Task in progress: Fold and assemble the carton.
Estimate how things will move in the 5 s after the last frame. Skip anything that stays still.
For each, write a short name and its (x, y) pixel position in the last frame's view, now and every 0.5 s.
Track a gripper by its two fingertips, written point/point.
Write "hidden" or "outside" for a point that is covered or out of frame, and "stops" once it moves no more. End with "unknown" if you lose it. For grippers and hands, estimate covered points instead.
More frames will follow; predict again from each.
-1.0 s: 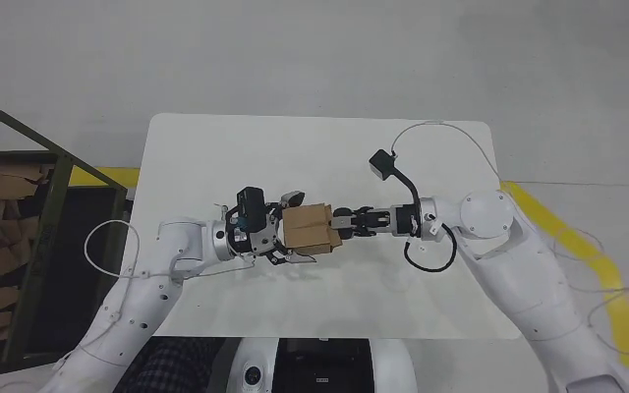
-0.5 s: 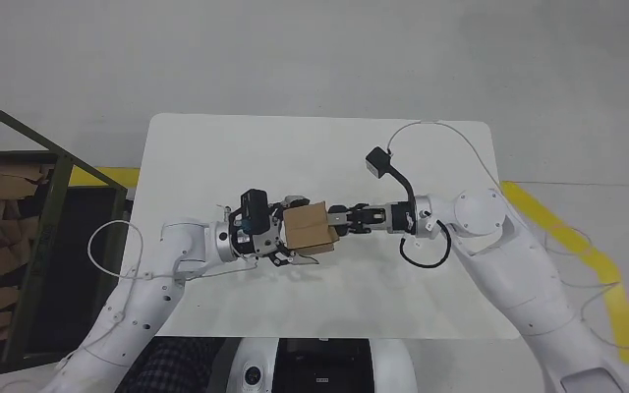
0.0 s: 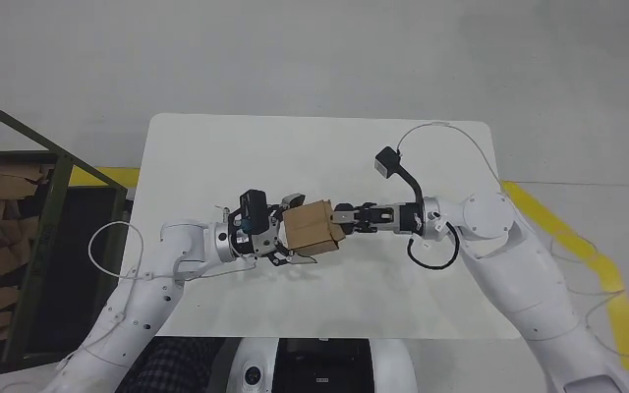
robot's left gripper: (304, 196)/(316, 264) (304, 196)/(316, 264) (304, 197)/(316, 265) (306, 197)/(317, 267) (302, 194)/(315, 262) (303, 194)/(316, 258) (309, 200)/(319, 256) (306, 198)/(317, 250) (303, 195)/(315, 246) (303, 198)/(315, 246) (307, 207)/(320, 248)
robot's right gripper: (331, 218)/(331, 218) (333, 215)/(333, 216) (334, 214)/(334, 214) (327, 218)/(328, 218) (331, 215)/(334, 219) (329, 221)/(331, 223) (328, 219)/(330, 222) (340, 216)/(341, 218) (333, 236)/(334, 236) (341, 226)/(342, 227) (352, 235)/(353, 235)

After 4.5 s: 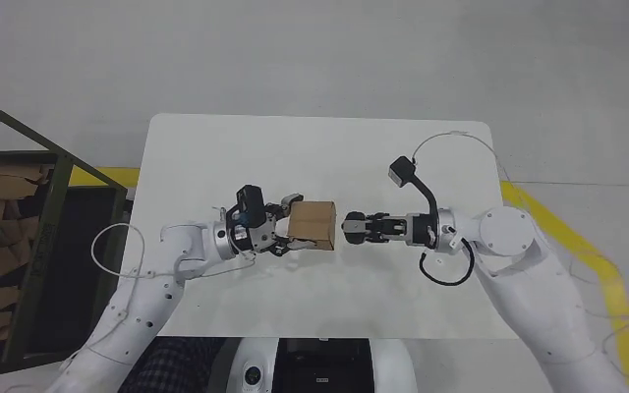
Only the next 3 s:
robot's left gripper: (303, 198)/(315, 246) (307, 207)/(320, 248) (300, 200)/(318, 253) (262, 172)/(287, 218) (224, 156)/(256, 181) (192, 156)/(226, 171) (180, 152)/(215, 165)
robot's right gripper: (341, 226)/(342, 227) (352, 235)/(353, 235) (353, 233)/(356, 233) (390, 195)/(397, 192) (431, 177)/(463, 158) (442, 174)/(492, 144) (446, 175)/(497, 145)

